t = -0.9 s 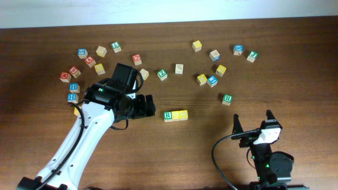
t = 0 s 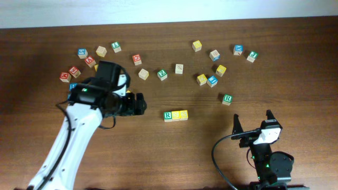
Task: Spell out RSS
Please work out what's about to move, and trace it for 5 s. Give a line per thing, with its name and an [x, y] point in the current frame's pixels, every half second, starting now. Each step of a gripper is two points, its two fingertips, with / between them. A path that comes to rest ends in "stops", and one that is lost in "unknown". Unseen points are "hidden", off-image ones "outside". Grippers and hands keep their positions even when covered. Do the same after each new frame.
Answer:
robot's left gripper: [117, 108]/[143, 106] [113, 113]/[138, 116] [107, 127]/[132, 132] [104, 134]/[130, 139] [102, 130]/[129, 136] [92, 123]/[120, 125] [86, 120]/[114, 119] [83, 122]/[111, 120] stops

